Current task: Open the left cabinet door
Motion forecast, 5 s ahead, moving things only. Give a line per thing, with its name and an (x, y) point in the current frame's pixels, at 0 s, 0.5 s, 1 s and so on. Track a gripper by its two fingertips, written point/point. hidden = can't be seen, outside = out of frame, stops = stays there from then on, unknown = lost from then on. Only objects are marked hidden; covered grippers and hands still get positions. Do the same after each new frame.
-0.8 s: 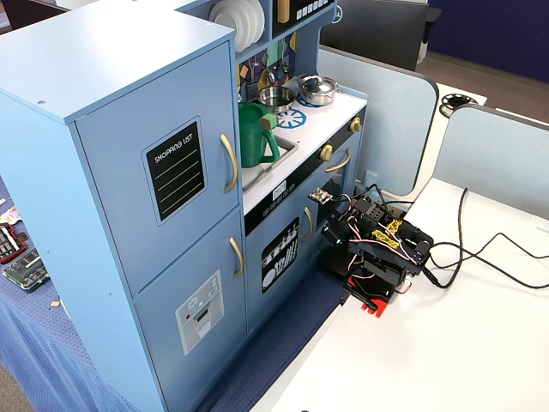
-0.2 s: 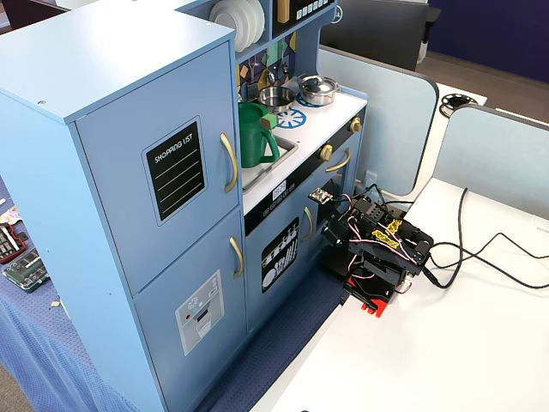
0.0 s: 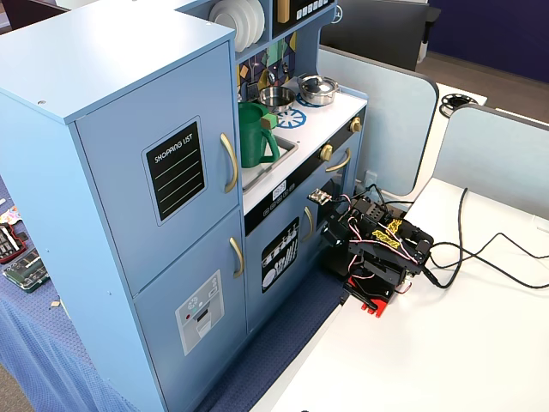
blue cabinet door with shopping list: (171, 165) (171, 165) (171, 165) (171, 165) (172, 165) (179, 169) (191, 177) (192, 180) (197, 188) (201, 195) (203, 198)
black robot gripper: (317, 245)/(319, 249) (296, 244)/(296, 248) (260, 191)/(257, 203) (248, 177)/(245, 191) (236, 167)/(235, 185) (237, 179)/(241, 198) (271, 183)/(276, 204) (286, 163)/(288, 179) (283, 174)/(285, 190) (279, 185)/(282, 202) (286, 208)/(288, 219)

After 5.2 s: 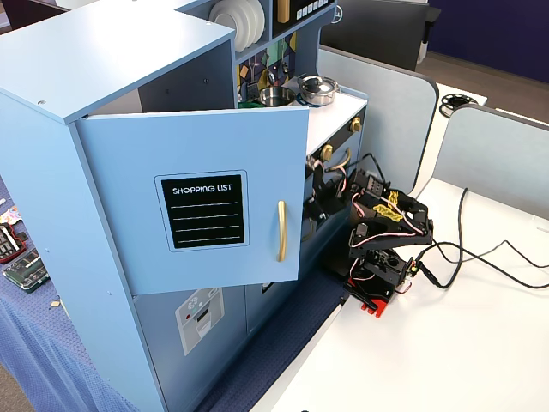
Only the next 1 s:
black robot gripper: (291, 221)/(293, 228) (313, 242)/(315, 246) (317, 244)/(318, 248)

